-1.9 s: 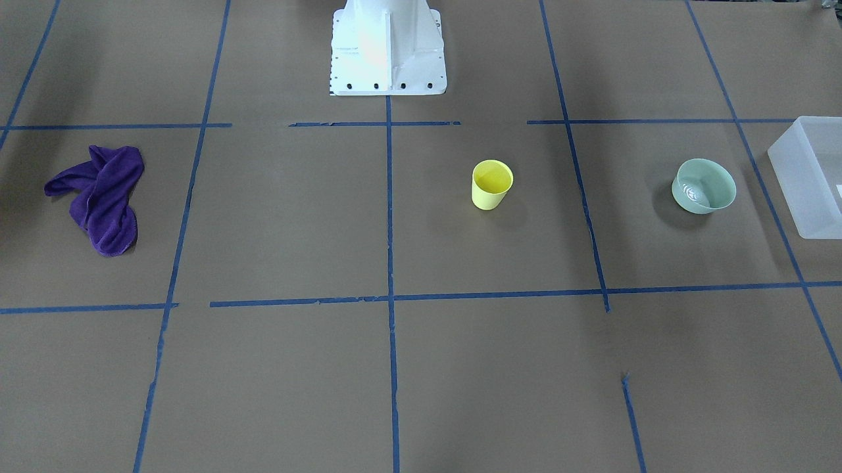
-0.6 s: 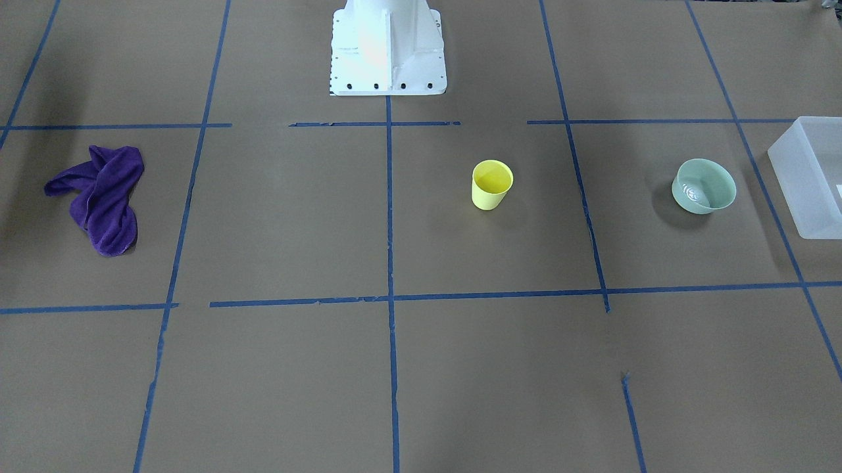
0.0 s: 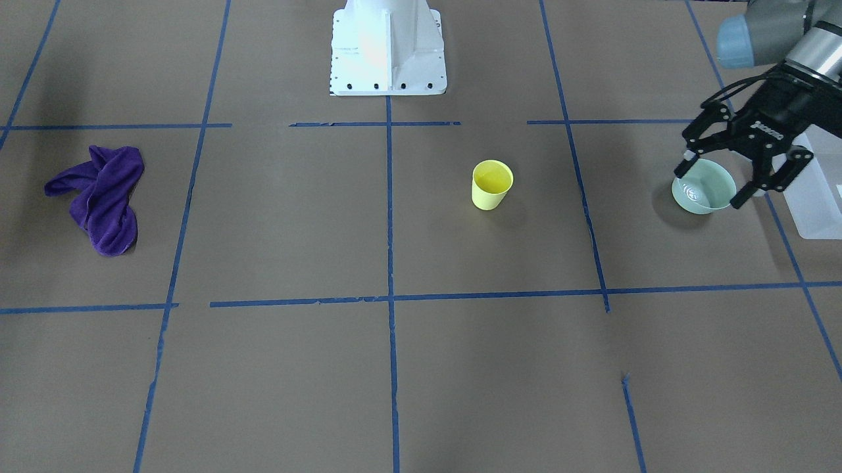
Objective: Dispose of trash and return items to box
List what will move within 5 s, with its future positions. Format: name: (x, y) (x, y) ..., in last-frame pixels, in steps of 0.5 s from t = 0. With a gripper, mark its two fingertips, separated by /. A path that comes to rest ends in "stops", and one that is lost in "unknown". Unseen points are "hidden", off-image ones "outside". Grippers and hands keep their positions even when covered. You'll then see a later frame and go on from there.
yellow cup: (492, 184) (492, 184) (493, 183) (495, 182) (496, 181) (586, 175) (691, 167) hidden hidden (838, 146) (835, 165)
robot's left gripper: (727, 206)/(675, 178) (602, 180)/(558, 170) (534, 176)/(509, 177) (509, 183)/(500, 183) (521, 181)/(520, 181) (636, 182)/(634, 182) (795, 167)/(793, 166) outside outside outside (841, 145)/(838, 144)

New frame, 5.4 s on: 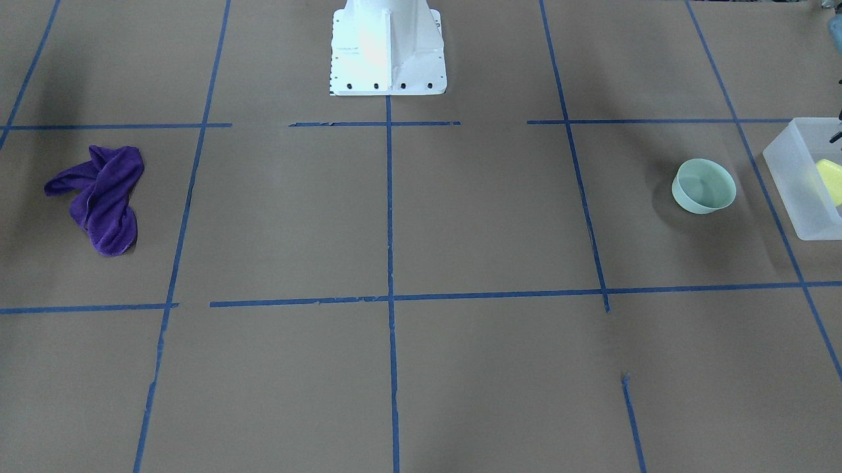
robot's left gripper: (841, 148)/(830, 141) outside/(830, 142) outside/(835, 145) outside outside outside outside outside outside outside/(839, 171) (808, 212)/(755, 194)
robot's right gripper: outside outside outside (91, 179)/(39, 185) (119, 188)/(69, 194) (113, 193)/(97, 196) (76, 196)/(73, 197) outside outside outside outside

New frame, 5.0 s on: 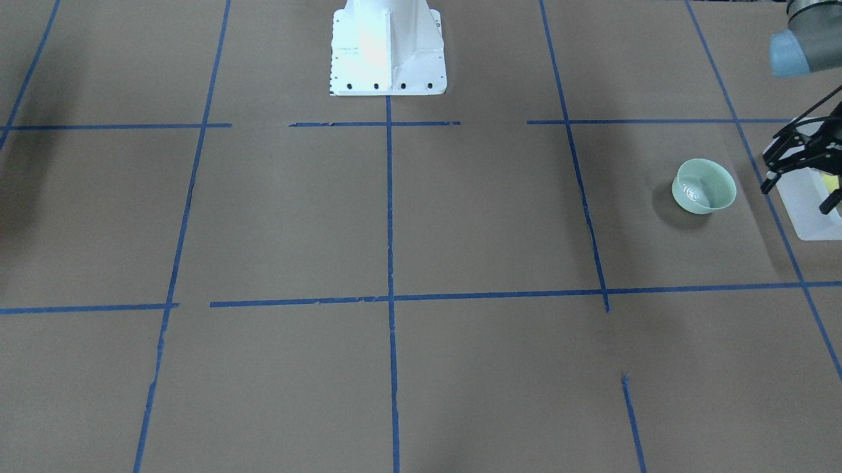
yellow cup: (835, 180) (835, 180) (835, 180) (835, 180) (835, 180) (835, 180) (835, 178) (835, 170) (834, 161) stops
pale green bowl: (704, 187) (704, 187) (704, 187) (706, 173) (709, 156) (752, 150) (810, 155) (821, 168) (832, 182) (838, 193) (839, 197)
robot's left gripper: (813, 212)/(759, 193) (774, 202)/(735, 189) (741, 200)/(714, 193) (717, 195)/(716, 194) (715, 168)/(714, 168) (805, 166)/(803, 165) outside outside outside outside outside

